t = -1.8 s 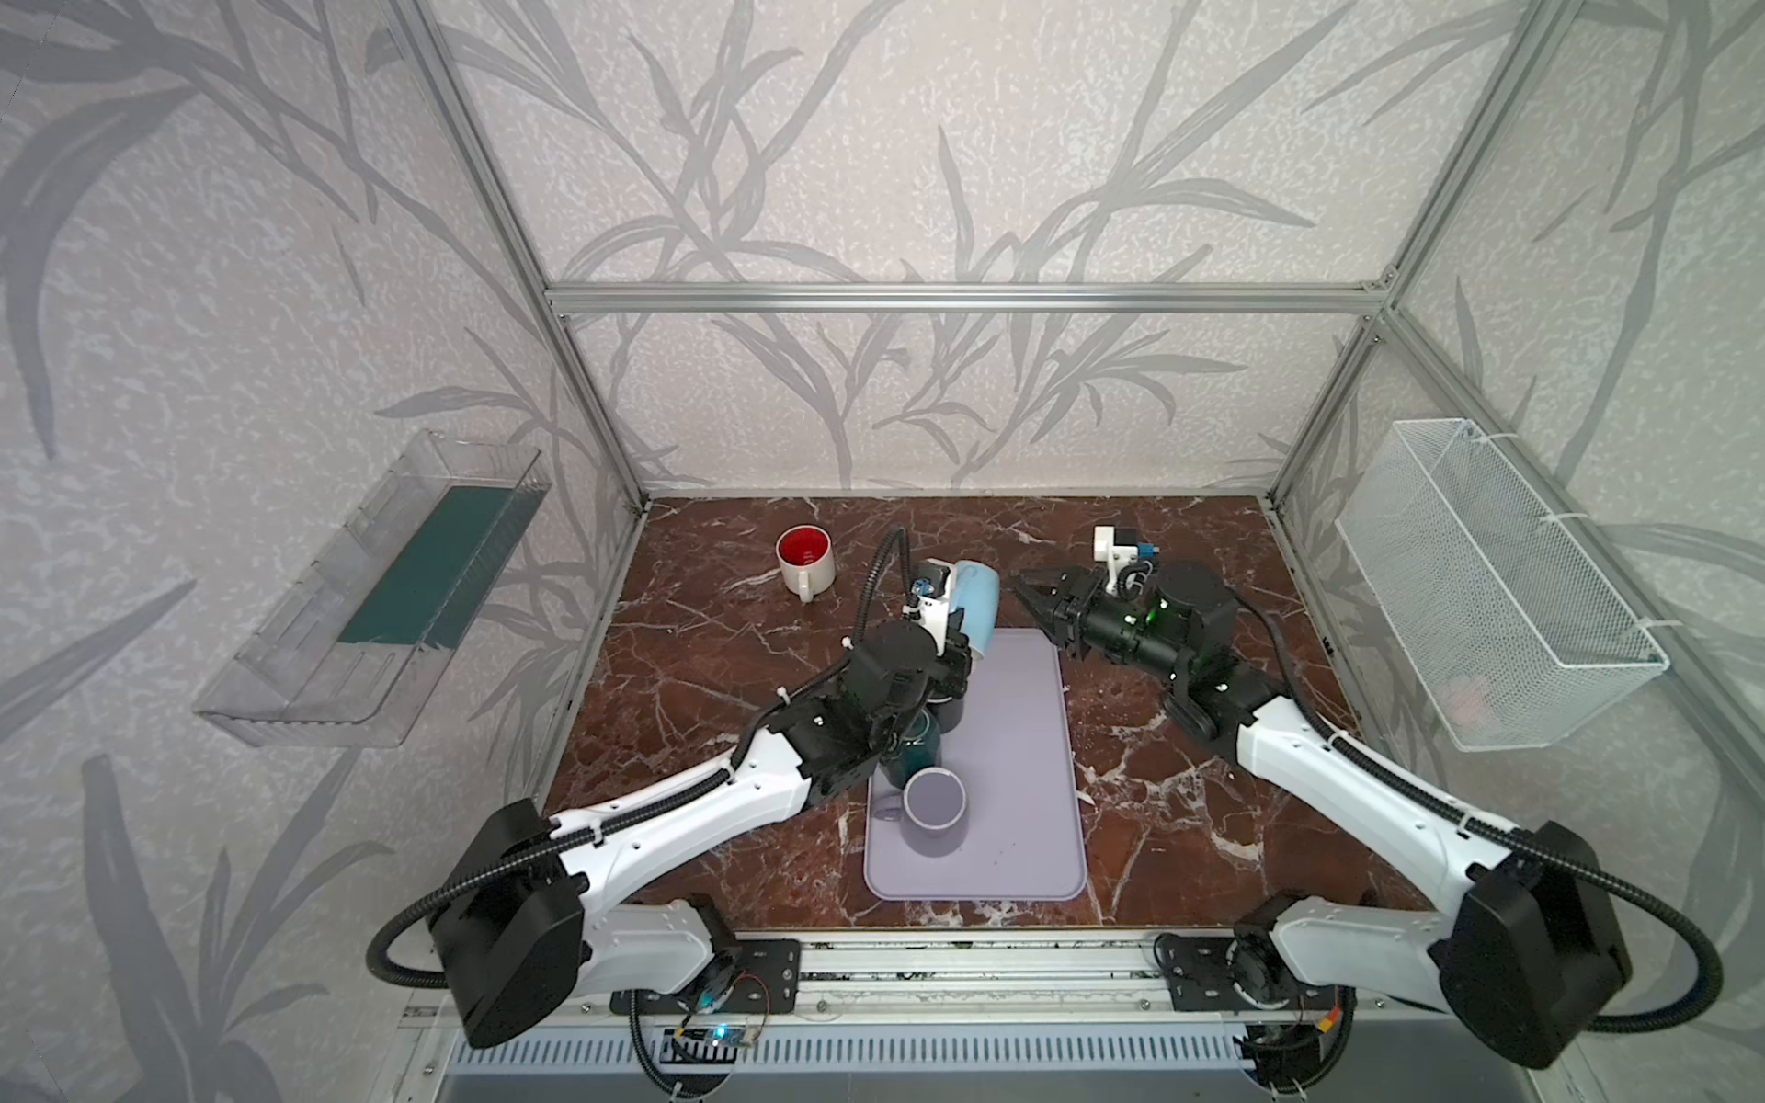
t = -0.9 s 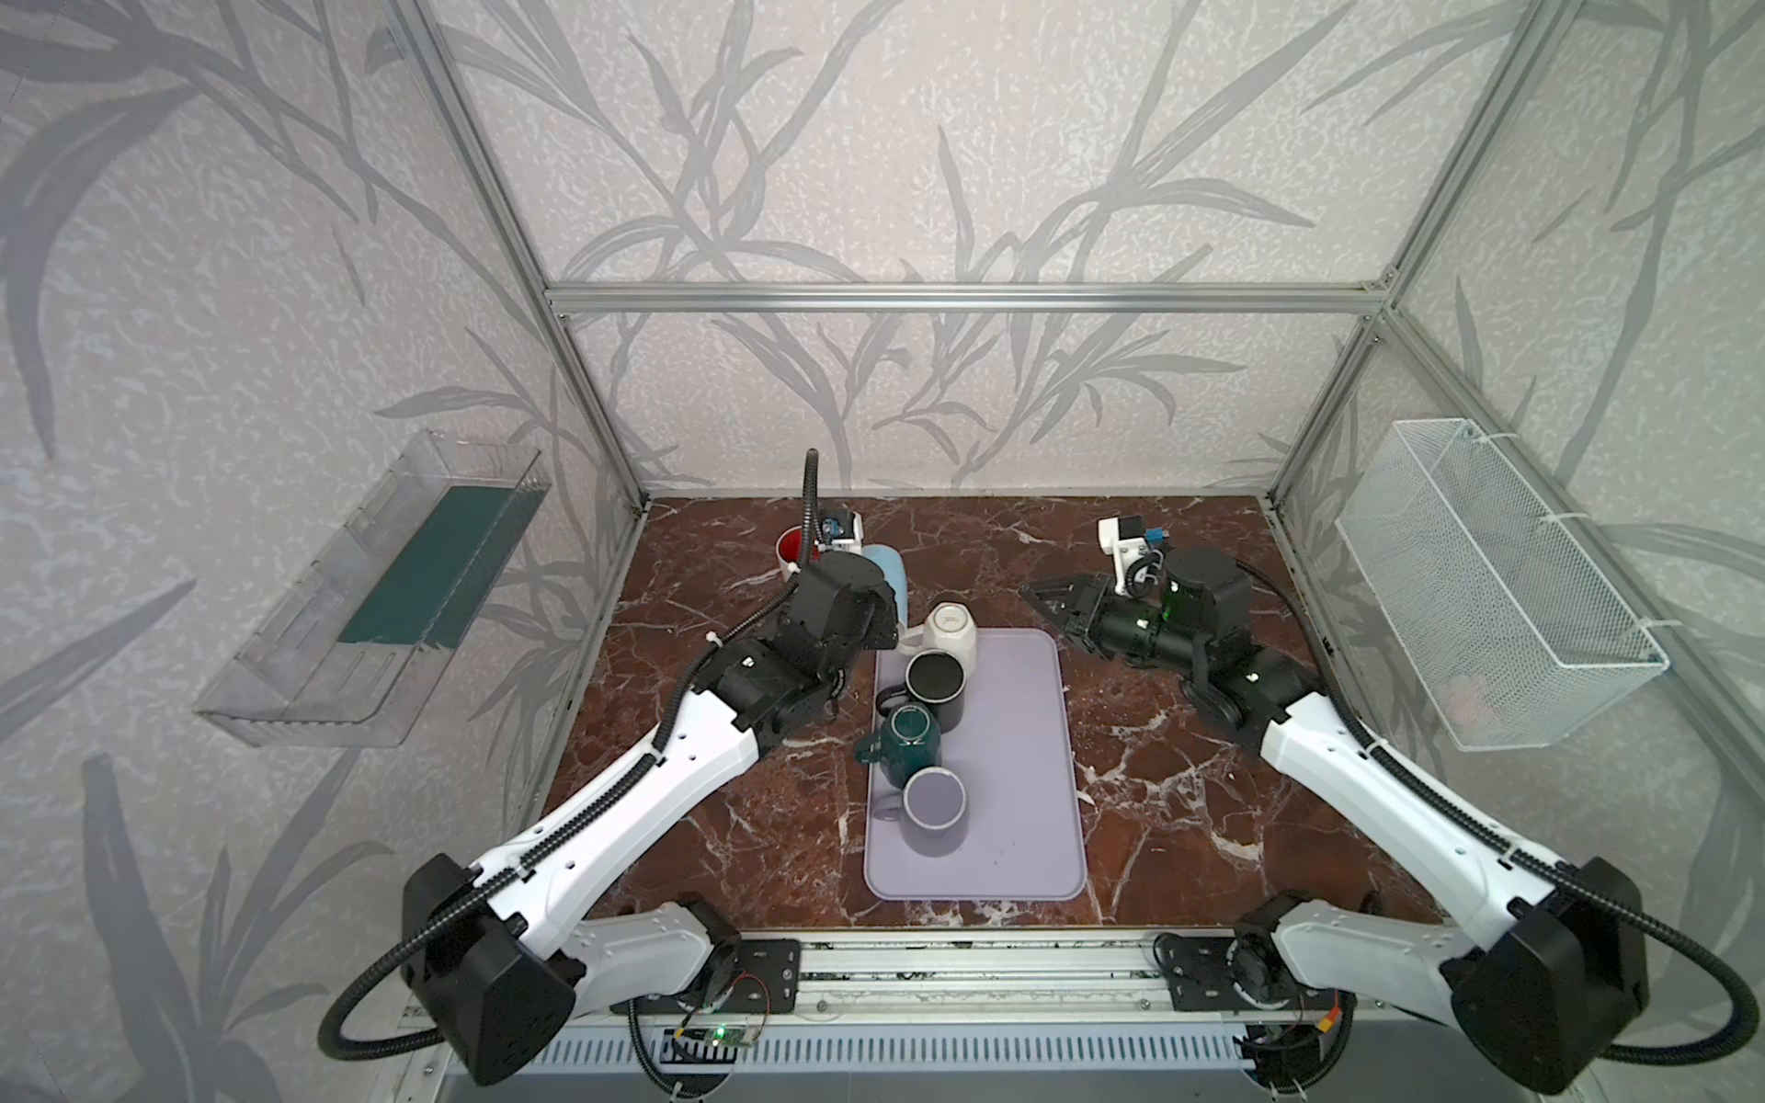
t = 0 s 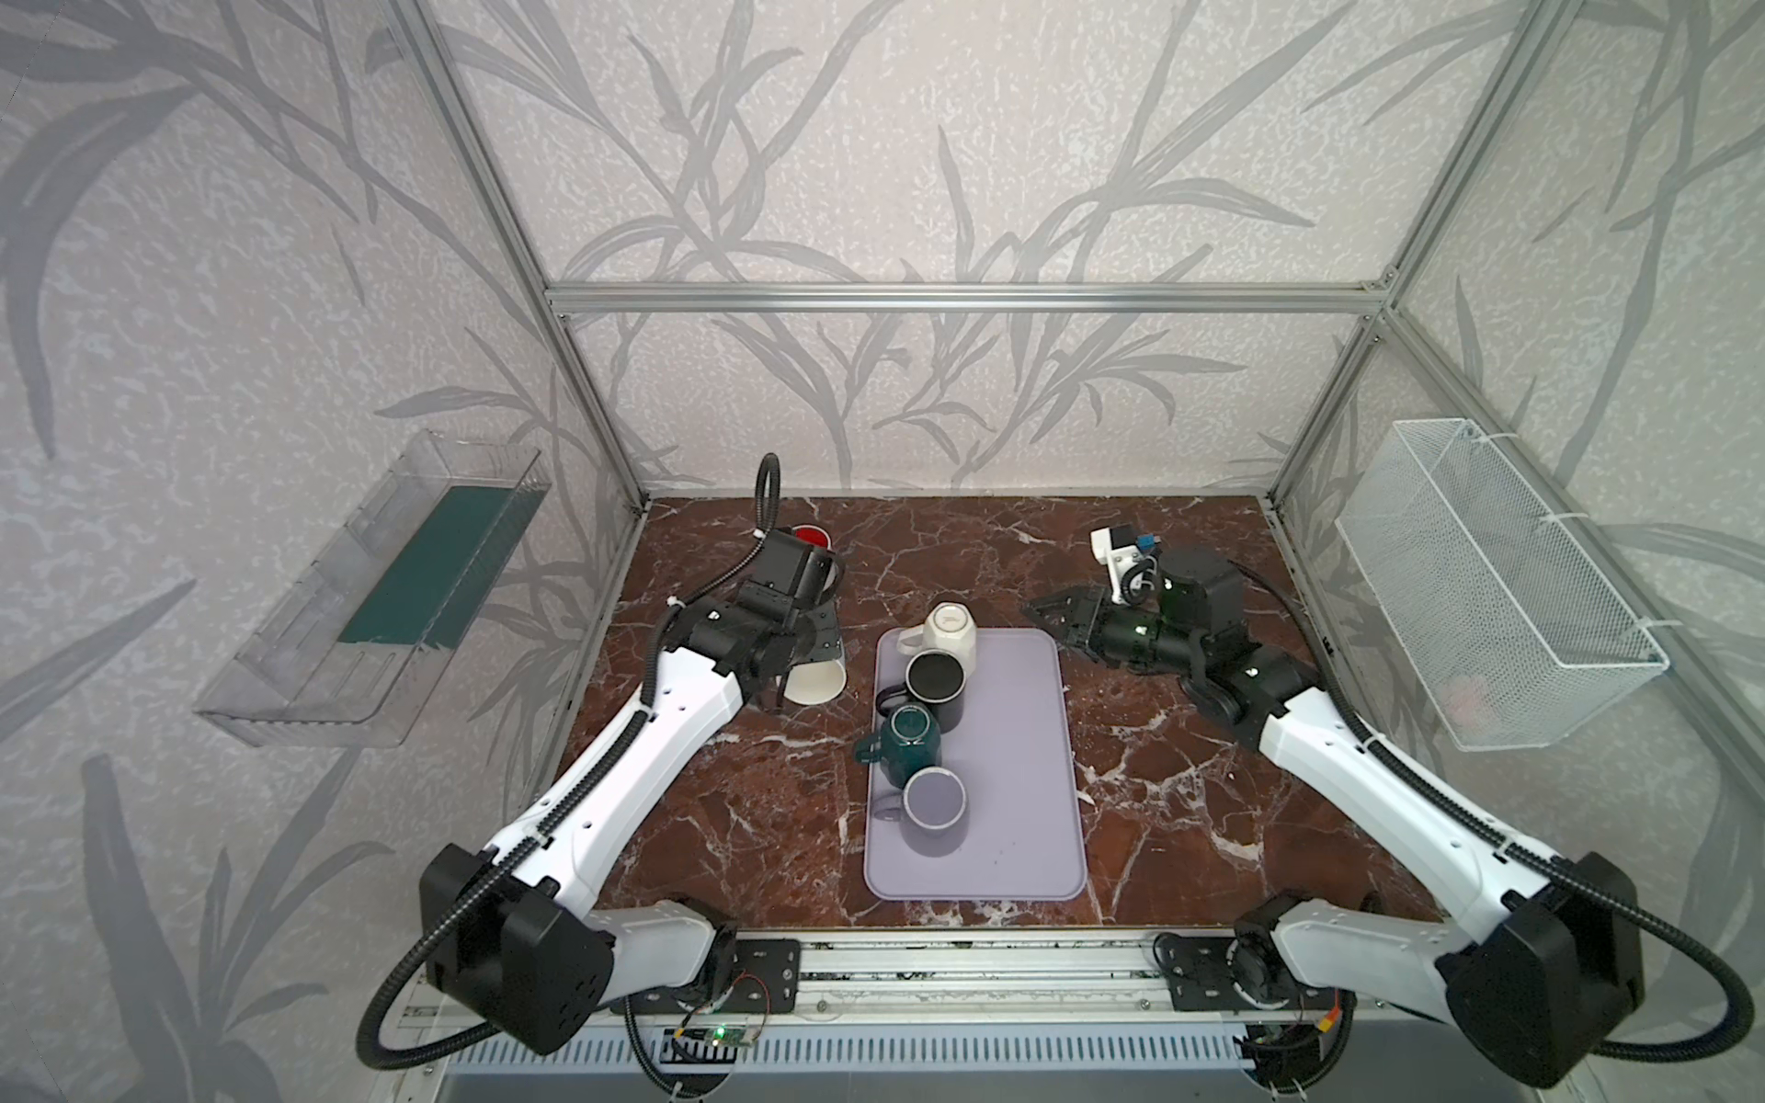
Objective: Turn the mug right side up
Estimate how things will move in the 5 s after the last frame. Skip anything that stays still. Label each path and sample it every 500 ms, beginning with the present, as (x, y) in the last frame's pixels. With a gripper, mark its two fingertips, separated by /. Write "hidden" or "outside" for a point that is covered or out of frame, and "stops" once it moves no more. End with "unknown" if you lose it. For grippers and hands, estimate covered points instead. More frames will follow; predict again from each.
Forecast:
light blue mug: (816, 667) (810, 702) (805, 707) (806, 712) (811, 719) (825, 731) (810, 736) stops
robot's left gripper: (804, 630)/(811, 628) (804, 665)/(811, 665) (801, 661)/(808, 660) (795, 675)/(802, 673) (791, 690)/(797, 686) (804, 714)/(808, 708) (780, 717)/(784, 711) (777, 718)/(782, 711) (772, 718)/(783, 702) (758, 699)/(774, 680) (733, 725)/(755, 709)
robot's right gripper: (1024, 606)/(1032, 613) (1034, 602)/(1042, 610) (1050, 608)/(1058, 616) (1074, 606)/(1081, 614) (1074, 609)/(1080, 618) (1074, 610)/(1079, 620) (1073, 610)/(1080, 620) (1073, 609)/(1080, 620) (1072, 609)/(1080, 621) (1071, 616)/(1081, 629) (996, 636)/(1010, 634)

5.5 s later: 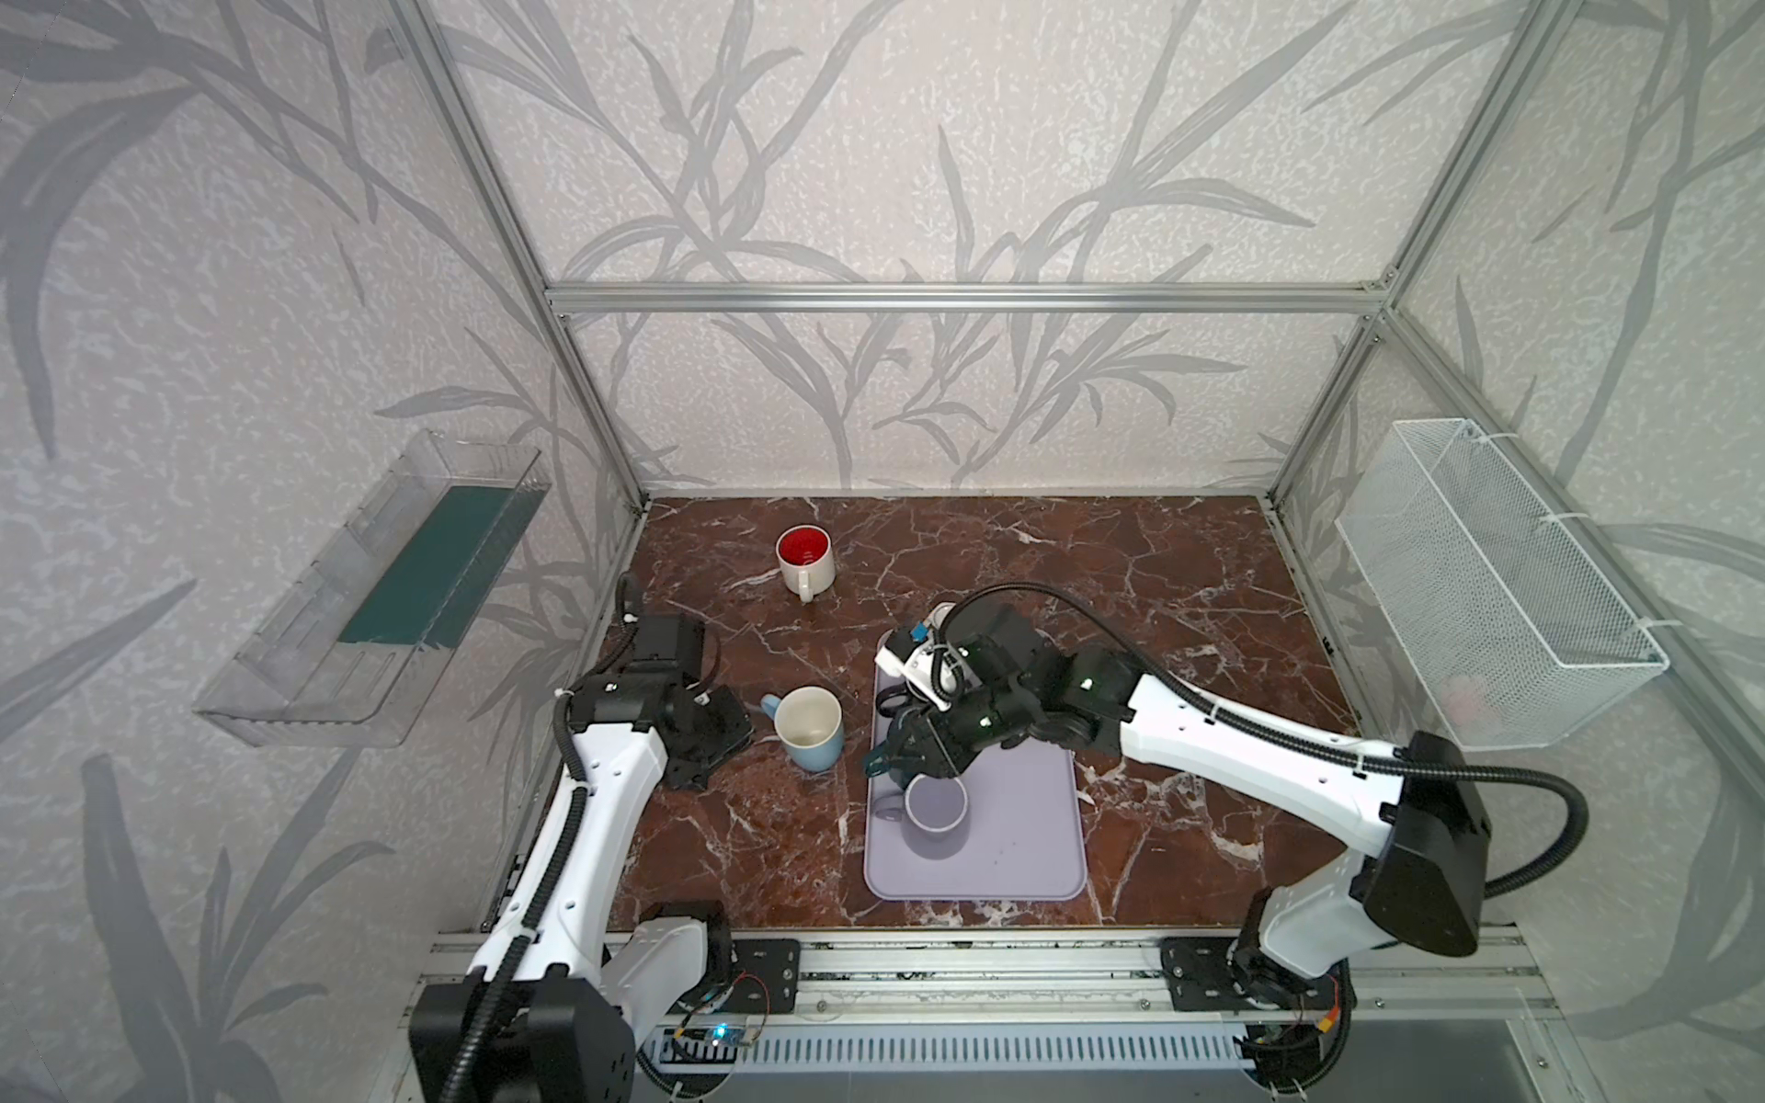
robot's left gripper: (726, 754)/(747, 739) (732, 687)/(752, 672) (751, 676)/(769, 662) (760, 700)/(777, 686) (759, 712)/(775, 699) (748, 721)/(765, 708) (743, 738)/(759, 725) (752, 739)/(771, 726) (767, 736)/(791, 726) (780, 737)/(805, 732) (785, 733)/(809, 730)
robot's right gripper: (885, 760)/(895, 751) (846, 814)/(854, 804) (826, 812)/(834, 803) (825, 786)/(834, 778) (819, 764)/(829, 757) (835, 736)/(844, 729) (823, 725)/(832, 719) (833, 720)/(843, 713) (892, 655)/(911, 641) (911, 656)/(934, 641) (920, 651)/(944, 636)

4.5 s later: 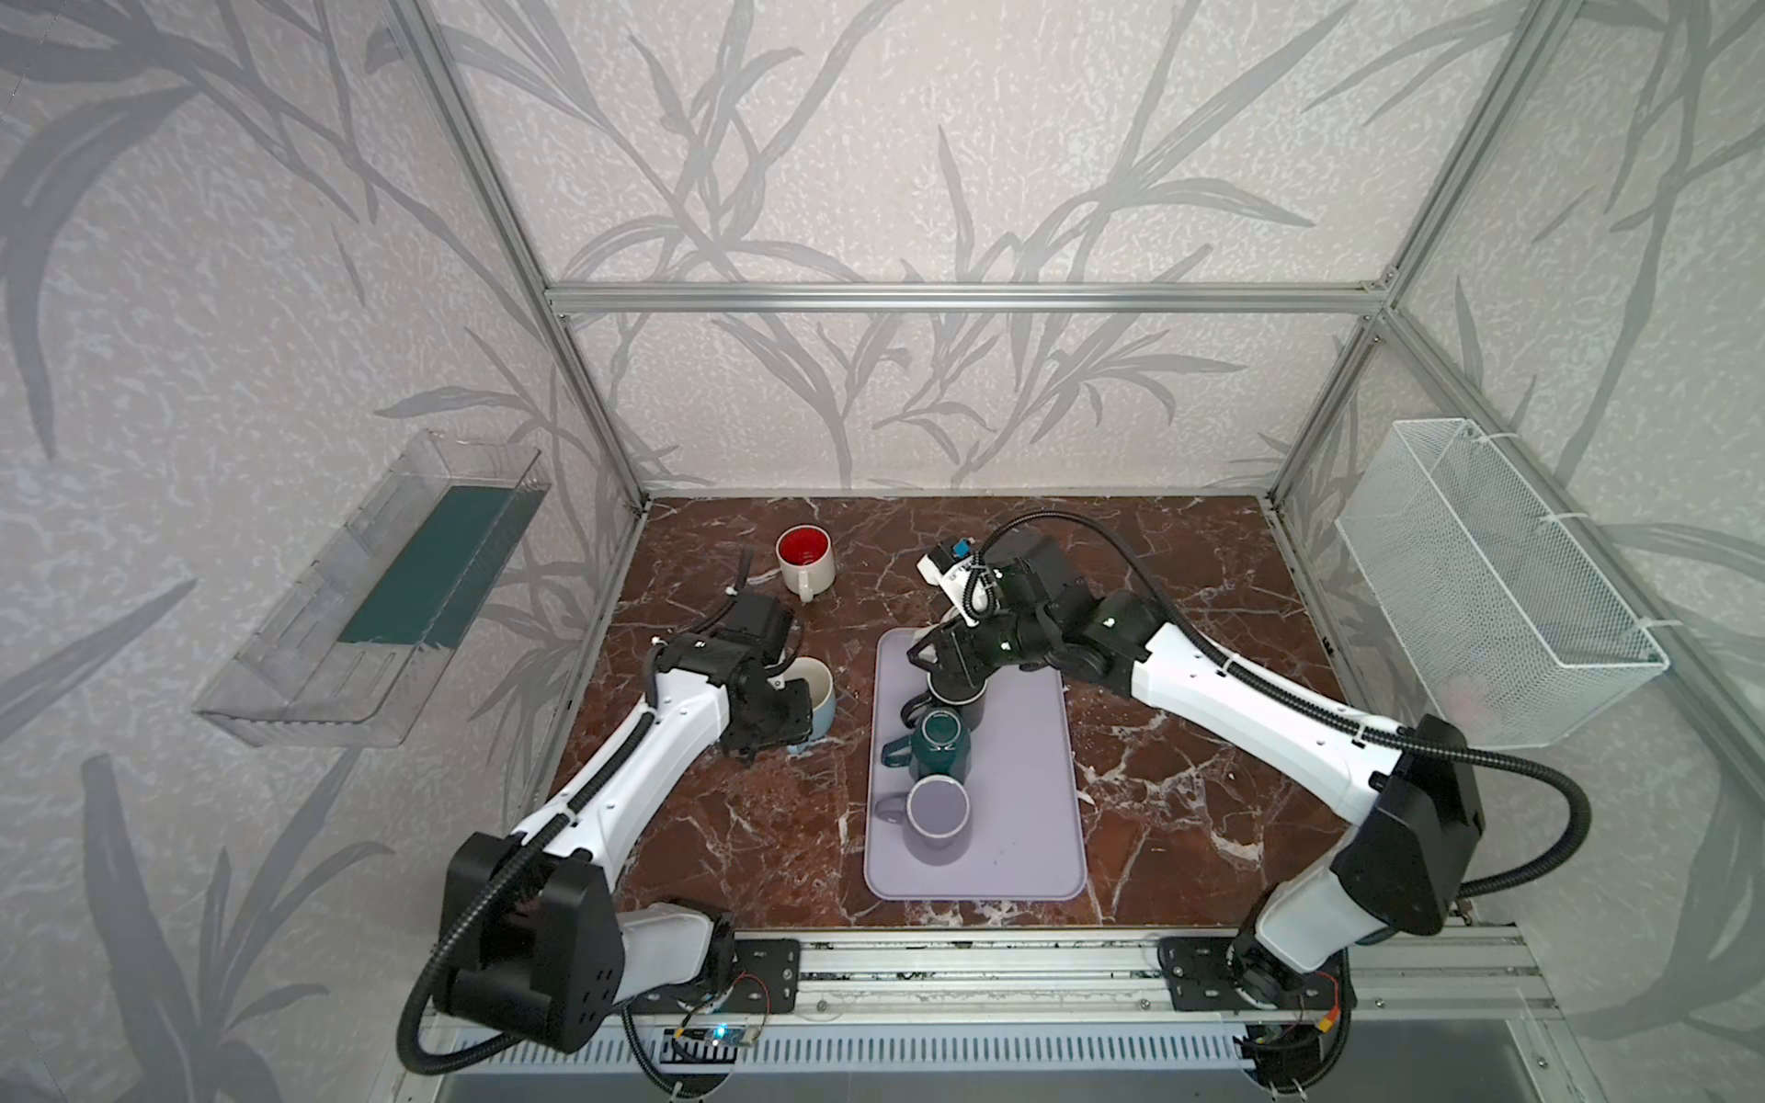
light blue mug: (803, 700) (803, 700) (803, 700) (801, 697) (801, 668) (827, 607) (859, 571) stops
robot's left gripper: (780, 737)/(805, 732) (785, 733)/(809, 730) (785, 739)/(805, 738) (794, 743)/(800, 743) (795, 706)/(802, 706) (828, 641)/(835, 641) (859, 597)/(865, 597) (864, 587)/(869, 587) (862, 589)/(868, 589) (857, 587)/(871, 587) (857, 562)/(874, 562)
robot's right gripper: (911, 656)/(934, 641) (920, 651)/(944, 636) (931, 651)/(955, 636) (947, 649)/(971, 635) (961, 647)/(985, 635) (976, 653)/(1000, 640) (984, 656)/(1009, 643) (991, 662)/(1015, 649) stops

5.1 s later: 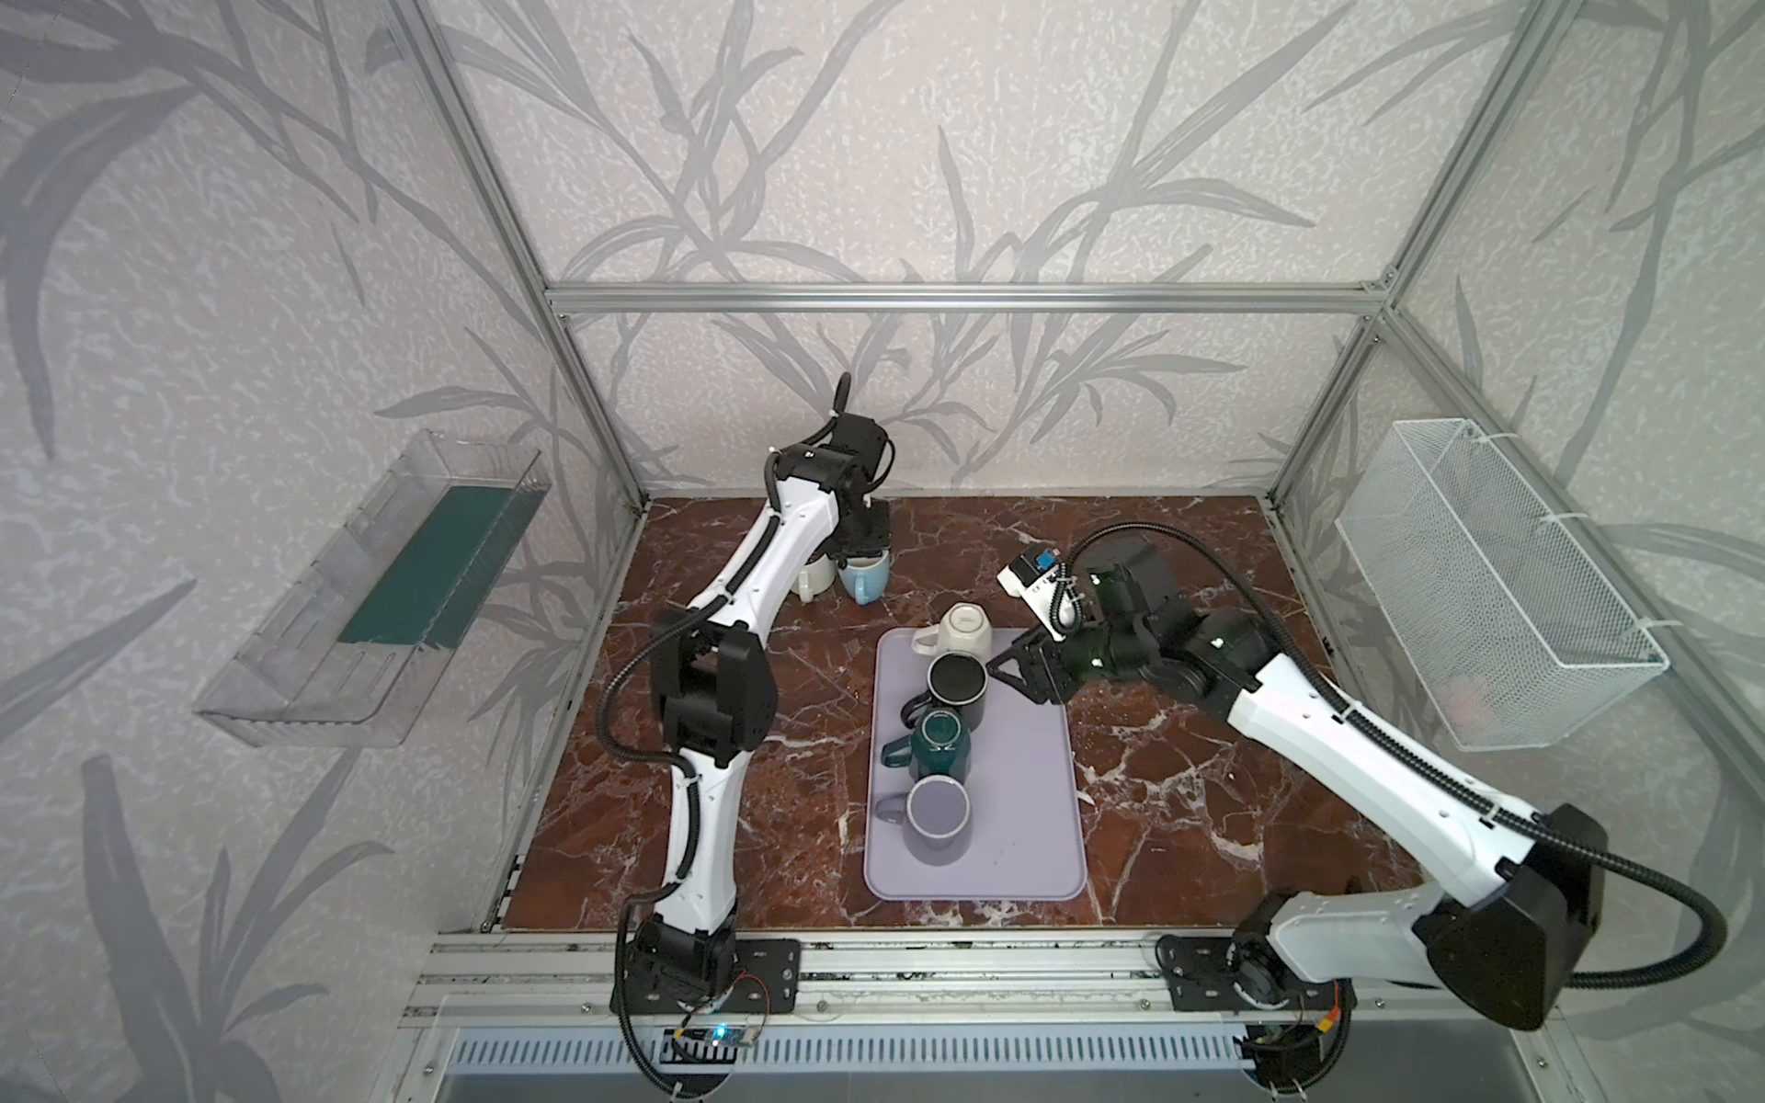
robot's left gripper: (856, 549)/(874, 549) (795, 598)/(816, 595) (761, 645)/(783, 639) stops
robot's right gripper: (988, 670)/(1011, 650) (933, 735)/(942, 701) (896, 781)/(894, 753) (894, 760)/(889, 733) (901, 755)/(895, 727) (904, 762)/(898, 735) (900, 756)/(895, 736) (901, 753)/(896, 733) (901, 755)/(897, 738) (901, 748)/(898, 738) (902, 719)/(901, 710)

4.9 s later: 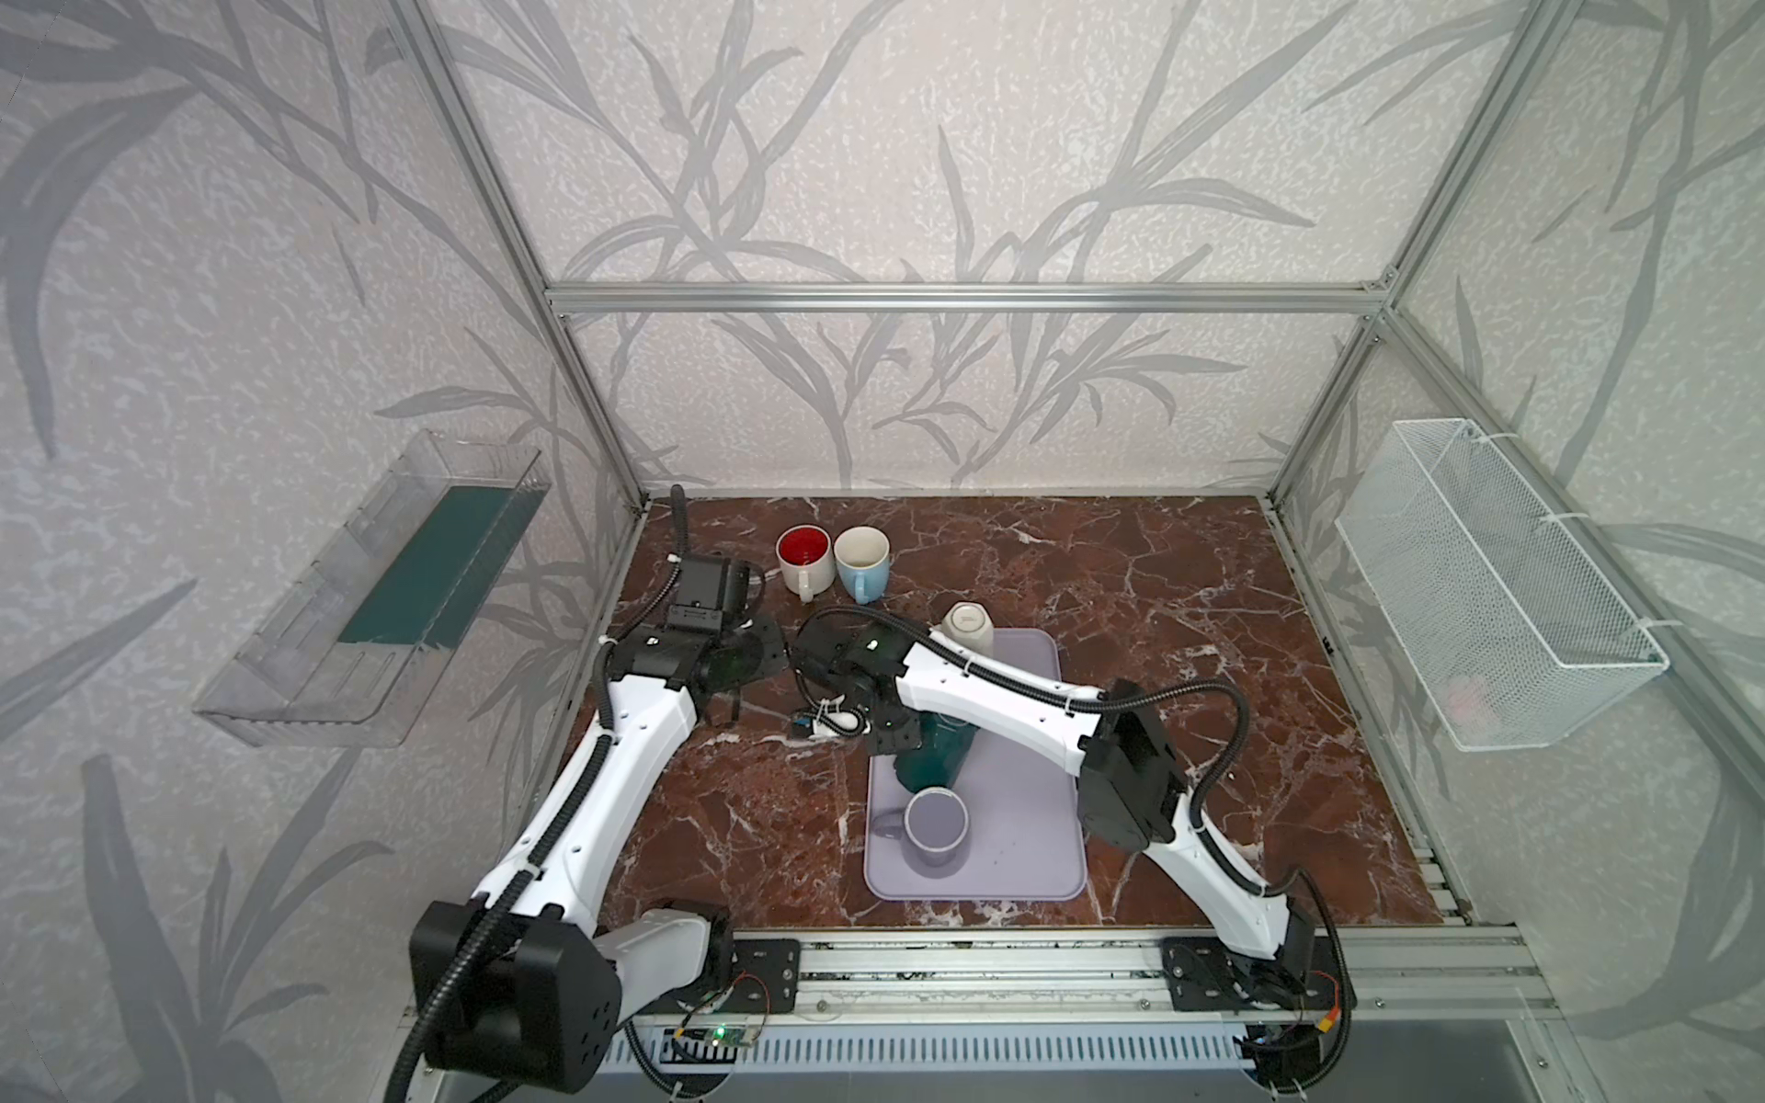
dark green mug: (932, 750) (926, 746) (927, 738) (927, 731) (918, 720) (908, 714) (890, 711) (884, 709) (884, 714) stops
robot's left gripper: (756, 652)/(777, 645) (760, 648)/(780, 641) (760, 647)/(780, 640) (762, 644)/(782, 637) (769, 644)/(787, 638) (826, 641)/(843, 635) (863, 653)/(881, 649) (878, 652)/(895, 650) (879, 665)/(892, 664) stops
robot's right gripper: (899, 727)/(897, 718) (905, 709)/(905, 703) (916, 696)/(916, 691) (920, 692)/(921, 687) (920, 678)/(922, 674) (912, 673)/(914, 669) (902, 676)/(905, 673) stops

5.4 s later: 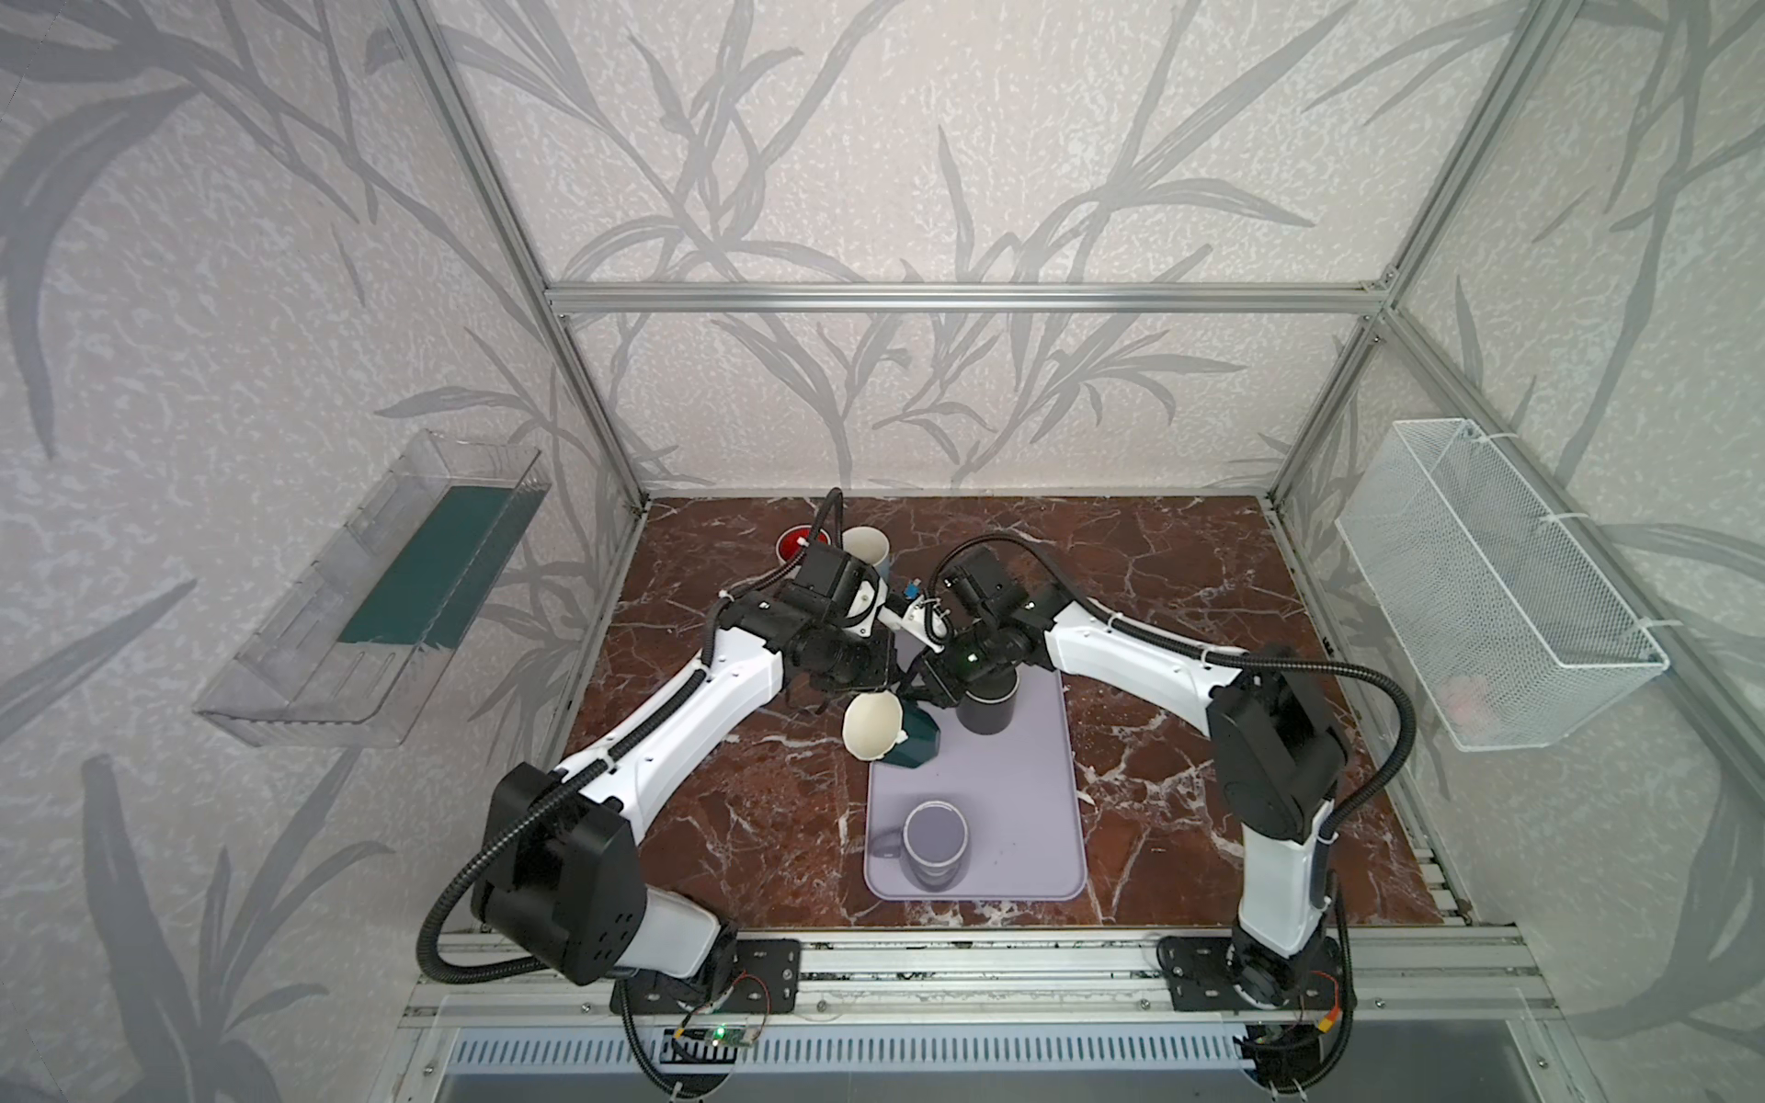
dark green mug: (891, 725) (877, 737) (877, 733) (880, 725) (882, 717) (888, 714) (872, 706) (884, 690) (904, 662) (946, 601) (998, 554)
robot's left gripper: (887, 675)/(895, 674) (868, 691)/(875, 690) (857, 687)/(865, 686) (867, 675)/(875, 673) (878, 672)/(885, 671) (884, 670)/(891, 669) (877, 659)/(884, 658) (852, 579)/(865, 577) (845, 584)/(859, 580) (842, 590)/(855, 587) (841, 604)/(853, 601)
robot's right gripper: (899, 693)/(902, 690) (898, 673)/(904, 667) (916, 674)/(922, 669) (907, 671)/(913, 664) (895, 678)/(904, 667) (883, 678)/(889, 671) (880, 671)/(882, 669) (901, 658)/(904, 656) (924, 632)/(927, 631) (983, 583)/(986, 583) (1053, 535)/(1056, 537)

